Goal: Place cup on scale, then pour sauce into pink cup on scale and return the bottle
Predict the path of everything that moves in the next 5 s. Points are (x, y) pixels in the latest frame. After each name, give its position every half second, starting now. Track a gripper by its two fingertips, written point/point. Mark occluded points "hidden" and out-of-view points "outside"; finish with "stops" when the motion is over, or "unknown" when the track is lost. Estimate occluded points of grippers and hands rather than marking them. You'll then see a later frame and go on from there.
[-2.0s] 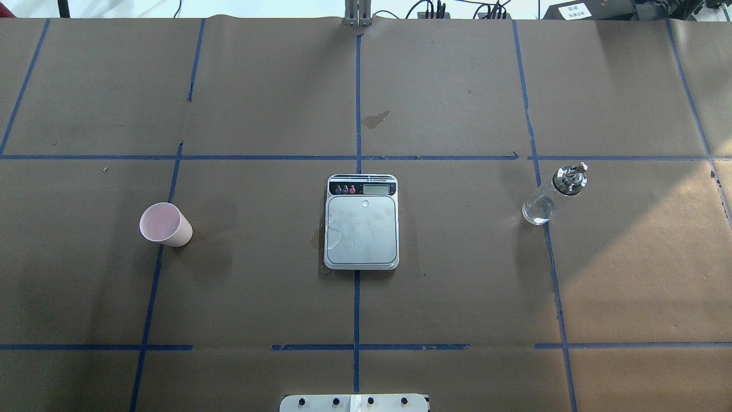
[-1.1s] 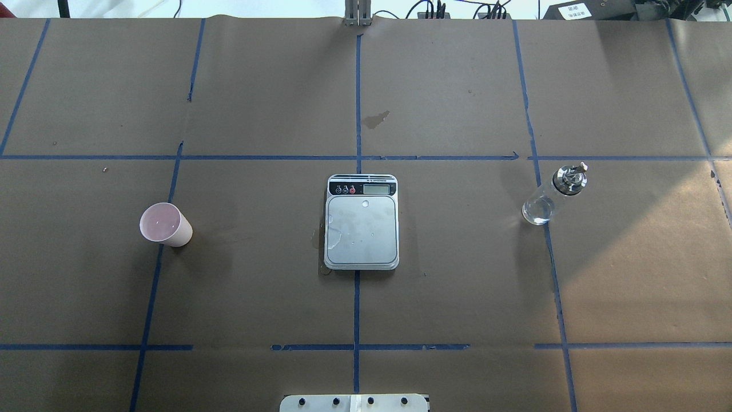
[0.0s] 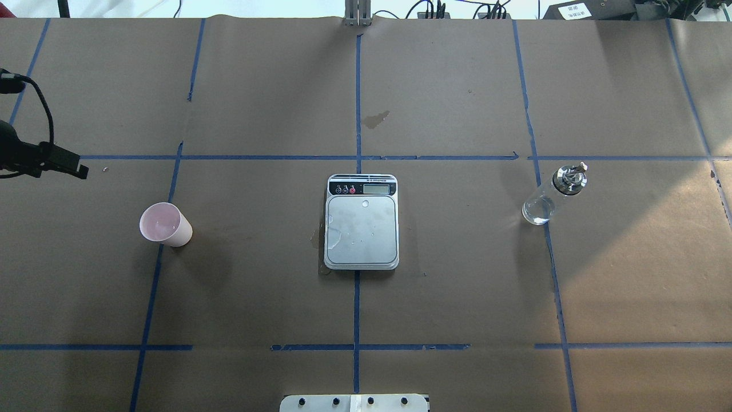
pink cup: (166, 224) (166, 224) (166, 224) (166, 224) (166, 225) (167, 225) (167, 225) (167, 212) (201, 174) (253, 170) (331, 196)
robot's left gripper: (41, 170)/(84, 172) (107, 200)/(151, 195) (124, 209)/(167, 203) (128, 217)/(171, 212) (129, 220)/(171, 217) (135, 224)/(166, 221) (153, 229)/(155, 229) (147, 218)/(148, 218) (183, 181)/(184, 181) (248, 179)/(249, 179) (323, 211)/(325, 210)

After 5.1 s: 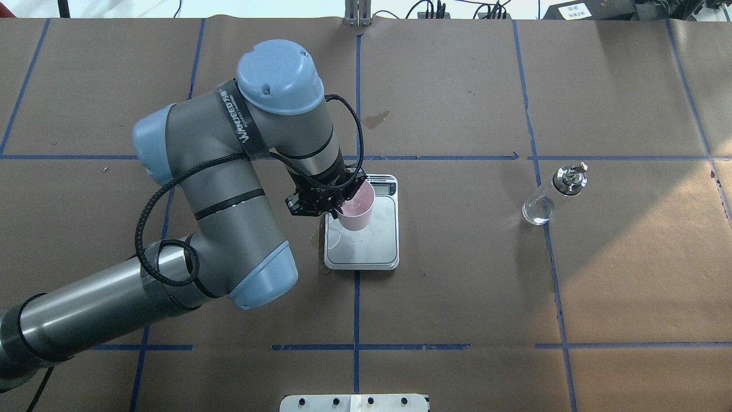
pink cup: (355, 205) (363, 221) (364, 225) (365, 226) (364, 220) stops
robot's left gripper: (334, 214)/(336, 214) (346, 231)/(347, 231) (349, 237)/(350, 236) (347, 233)/(349, 232) (347, 227)/(349, 226) (342, 228)/(354, 222) (322, 222)/(366, 202) (296, 196)/(344, 175) (230, 135)/(283, 118) (133, 84)/(189, 78) (27, 57)/(86, 66)
robot's right gripper: outside outside outside outside outside outside outside outside (711, 151)/outside (622, 187)/(673, 195) (583, 214)/(633, 219)

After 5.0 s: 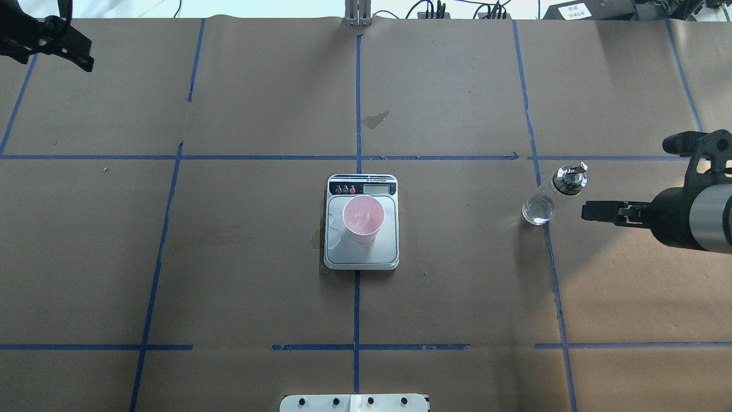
clear glass bottle with metal spout: (554, 195) (554, 195) (554, 195) (554, 195) (554, 195) (554, 195) (552, 189) (540, 172) (522, 148) (506, 148) (485, 163)
robot's left gripper: (27, 57)/(86, 66) outside/(58, 75) outside/(54, 79) outside/(55, 80) (1, 67)/(58, 80) (3, 66)/(60, 79) (3, 66)/(60, 79) (3, 67)/(60, 80) outside/(54, 83) outside/(24, 90) outside
robot's right gripper: (583, 214)/(633, 219) (563, 232)/(613, 235) (543, 218)/(589, 220) (533, 208)/(578, 209) (525, 205)/(571, 205) (528, 200)/(574, 199) (531, 188)/(574, 187) (525, 166)/(558, 163) (493, 135)/(528, 124) (482, 134)/(513, 111) (465, 163)/(488, 138)

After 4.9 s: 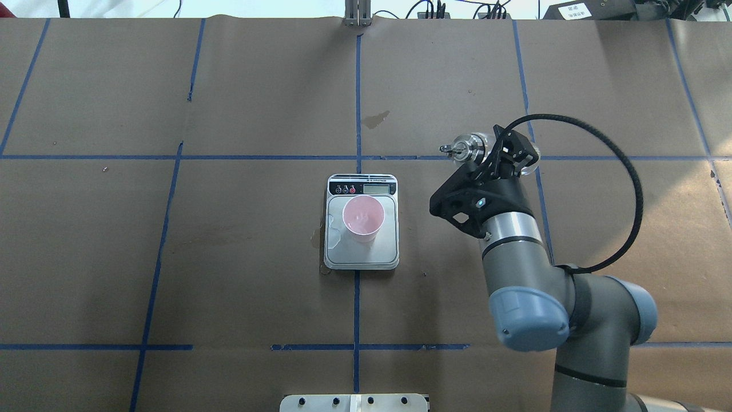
clear glass bottle with metal spout: (494, 153) (471, 173) (459, 175) (460, 162) (461, 149) (459, 146) (458, 150) (455, 161) (443, 168) (425, 174) (463, 165)
robot's right gripper: (473, 154)/(498, 129) (453, 178)/(470, 155) (443, 177)/(450, 156) (448, 164)/(442, 144) (456, 154)/(440, 135) (457, 149)/(438, 131) (449, 156)/(438, 135) (442, 167)/(441, 145) (426, 175)/(436, 153) (404, 177)/(428, 156) (441, 160)/(474, 144)

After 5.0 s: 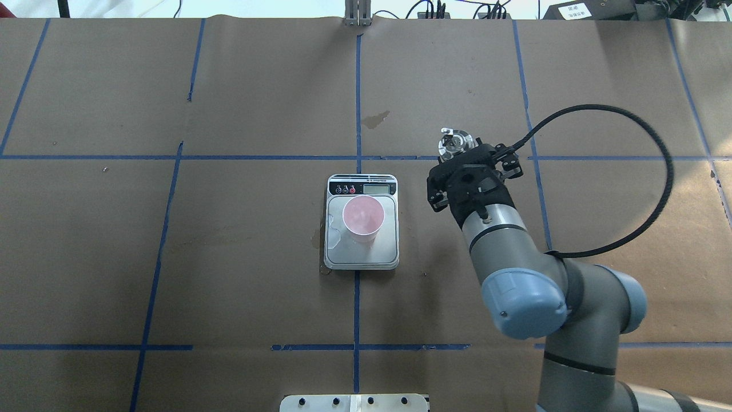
clear glass bottle with metal spout: (463, 165) (517, 155) (544, 154) (550, 160) (554, 169) (562, 167) (559, 174) (556, 181) (557, 183) (557, 186) (557, 190)
robot's right gripper: (441, 160)/(474, 144) (495, 150)/(530, 141) (533, 147)/(569, 143) (531, 152)/(562, 153) (539, 157)/(569, 159) (546, 157)/(578, 158) (540, 167)/(571, 167) (539, 171)/(571, 171) (540, 172)/(572, 171) (534, 174)/(578, 173) (531, 187)/(575, 186)

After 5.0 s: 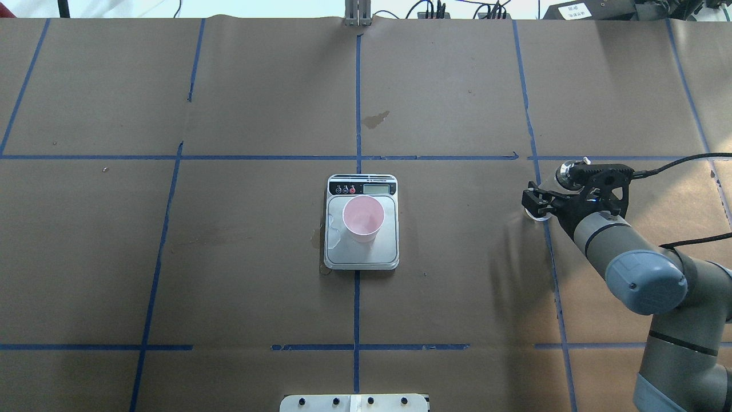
robot's right gripper: (531, 187)/(575, 186) (543, 223)/(589, 220) (562, 254)/(613, 254) (613, 245)/(666, 240) (719, 193)/outside outside outside outside outside outside outside

